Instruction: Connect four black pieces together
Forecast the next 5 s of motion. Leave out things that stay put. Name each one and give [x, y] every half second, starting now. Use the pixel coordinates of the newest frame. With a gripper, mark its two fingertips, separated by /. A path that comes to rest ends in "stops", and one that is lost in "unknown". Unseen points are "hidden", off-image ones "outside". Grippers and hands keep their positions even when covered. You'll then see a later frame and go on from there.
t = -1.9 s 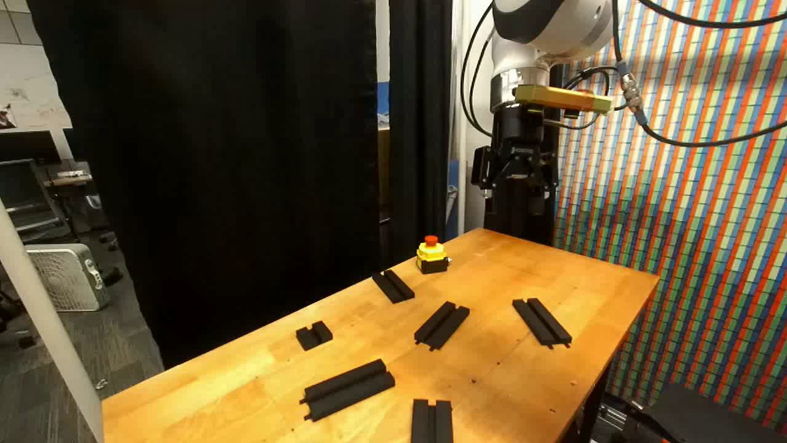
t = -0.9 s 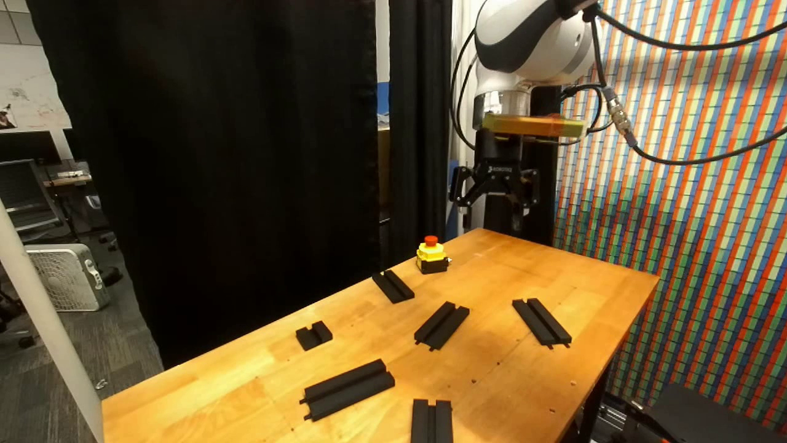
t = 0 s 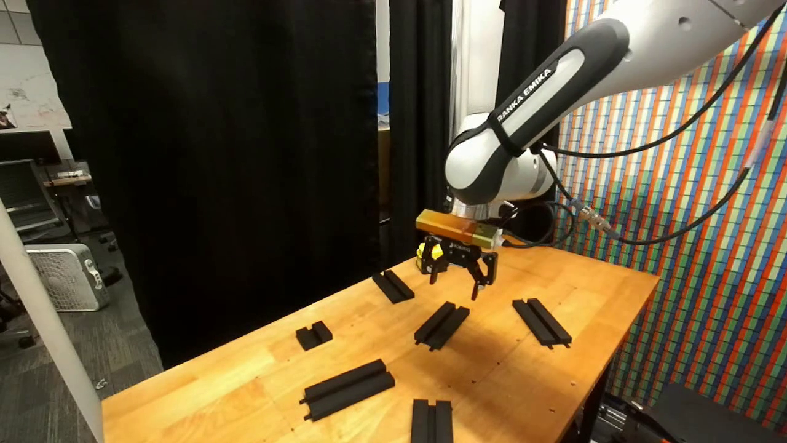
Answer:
black grooved track piece: [441, 325] [441, 325] [441, 325] [441, 325] [441, 325] [441, 324] [451, 316] [469, 302] [477, 295] [484, 289] [491, 284]
gripper: [474, 297]/[435, 284] [475, 321]/[441, 306] [463, 325]/[430, 310] [458, 324]/[424, 311] [458, 327]/[424, 316] [458, 331]/[427, 321] [462, 325]/[437, 317] [491, 301]/[467, 295] [503, 287]/[480, 282] stops

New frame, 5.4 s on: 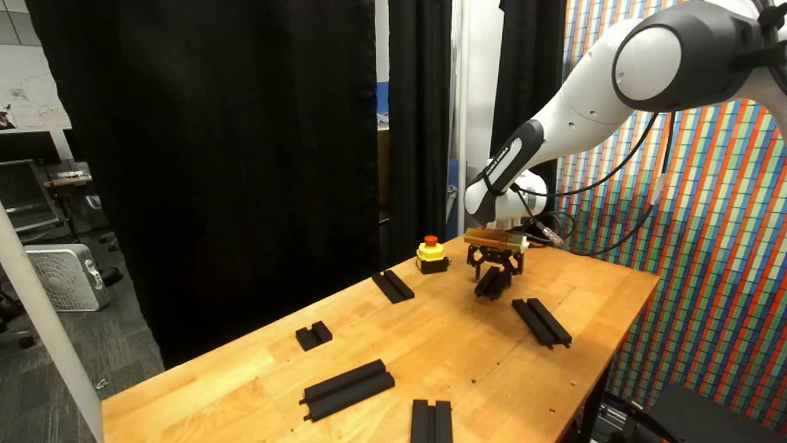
black grooved track piece: [542, 321] [542, 321] [542, 321] [542, 321] [542, 321] [542, 321] [542, 321] [533, 324] [521, 327] [504, 329] [482, 326]
gripper: [510, 285]/[481, 279] [507, 270]/[474, 267] [529, 280]/[492, 282] [556, 310]/[517, 313] [561, 315]/[523, 317] [561, 318]/[525, 321] [561, 324]/[525, 326] [558, 328]/[528, 330] [548, 328]/[521, 328] [517, 341]/[486, 336] [495, 335]/[465, 327]

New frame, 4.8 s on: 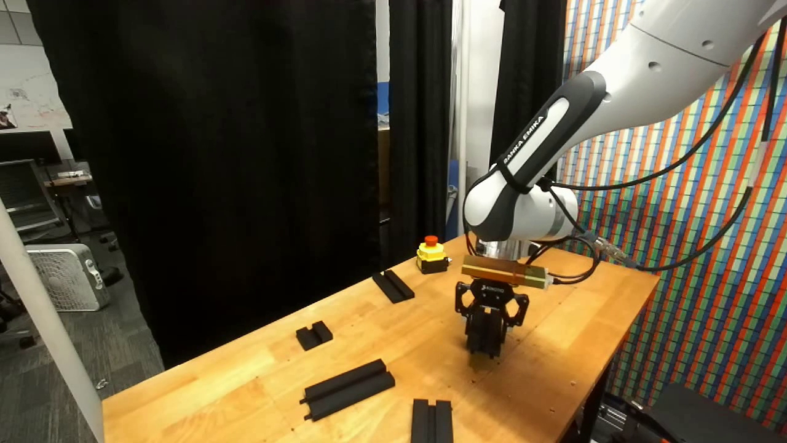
black grooved track piece: [487, 330] [475, 321] [474, 316] [473, 312] [474, 311] stops
gripper: [502, 340]/[470, 333] [489, 333]/[460, 323] [486, 326]/[459, 317] [487, 321]/[461, 312] [486, 321]/[460, 313] [490, 321]/[464, 312] stops

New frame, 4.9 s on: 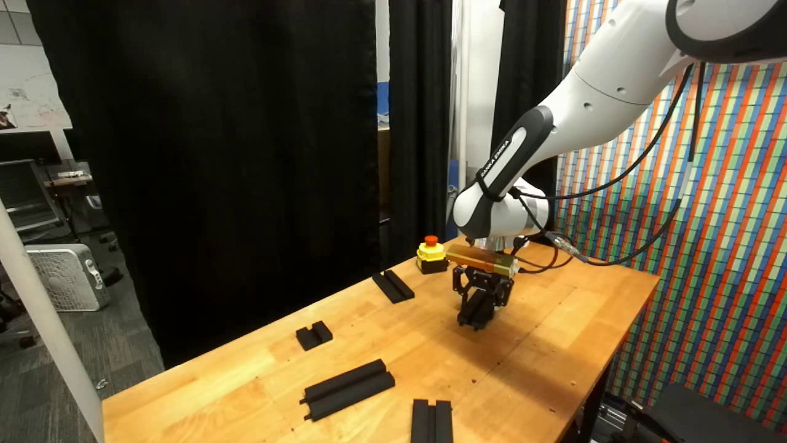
gripper: [492, 317]/[467, 309] [500, 320]/[465, 311] [497, 311]/[460, 304] [466, 313]/[425, 306] [429, 340]/[387, 330] [380, 363]/[346, 345] [363, 381]/[333, 359] [358, 393]/[330, 367] [364, 397]/[337, 371] [369, 399]/[343, 373] [375, 401]/[348, 376]

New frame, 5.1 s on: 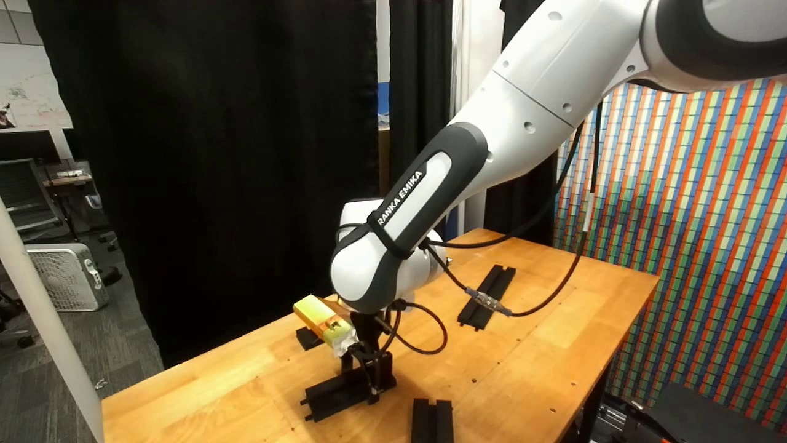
black grooved track piece: [348, 389] [350, 388] [395, 353] [435, 323] [443, 327] [448, 335] [453, 341] [457, 341] stops
gripper: [374, 400]/[348, 376] [372, 393]/[352, 374] [414, 357]/[392, 343] [457, 324]/[432, 314] [465, 325]/[435, 317] [469, 335]/[439, 328] [473, 342]/[442, 335] [479, 345]/[449, 337] [480, 343]/[450, 336] stops

